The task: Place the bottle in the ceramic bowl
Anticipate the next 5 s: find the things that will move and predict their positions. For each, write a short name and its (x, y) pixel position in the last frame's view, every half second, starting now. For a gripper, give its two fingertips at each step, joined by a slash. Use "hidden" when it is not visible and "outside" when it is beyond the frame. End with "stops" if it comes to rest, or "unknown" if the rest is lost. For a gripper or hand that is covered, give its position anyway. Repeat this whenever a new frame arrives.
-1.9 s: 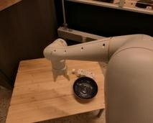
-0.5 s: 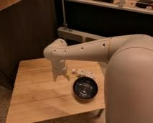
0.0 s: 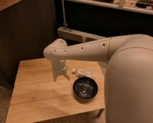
robot's right gripper: (54, 80)/(69, 79) (54, 80)/(69, 79) (54, 80)/(69, 79) (59, 73)/(73, 70) (64, 68)/(76, 65) (64, 68)/(76, 65) (64, 67)/(77, 65) (71, 63)/(81, 60) (73, 63)/(81, 58) (74, 69)/(81, 63) (77, 69)/(85, 62)

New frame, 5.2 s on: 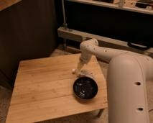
black ceramic bowl: (85, 88) (85, 88) (85, 88) (85, 89) (85, 89) (85, 90) (85, 91) (84, 93) stops
robot's right gripper: (77, 69)/(85, 63) (77, 71)/(84, 65) (75, 74)/(82, 68) (75, 76)/(82, 70) (76, 76)/(80, 71) (78, 73)/(79, 73) (76, 74)/(79, 71) (73, 76)/(82, 68) (73, 75)/(82, 68) (74, 76)/(83, 68) (74, 77)/(83, 70)

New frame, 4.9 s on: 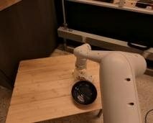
small plastic bottle: (83, 77) (83, 77) (83, 76) (83, 74) (84, 71) (83, 70) (83, 69) (83, 72) (82, 76) (83, 78) (85, 81)
robot's right gripper: (74, 77)/(83, 69) (75, 78)/(84, 70) (77, 77)/(82, 73) (79, 72)/(79, 71) (80, 67)/(80, 67) (79, 66)/(79, 65) (80, 65)/(81, 64) (80, 67)/(81, 67) (78, 71)/(79, 70) (76, 77)/(83, 72) (78, 81)/(83, 73)

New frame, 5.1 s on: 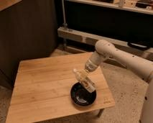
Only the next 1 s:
small plastic bottle: (85, 81) (83, 89) (81, 97)

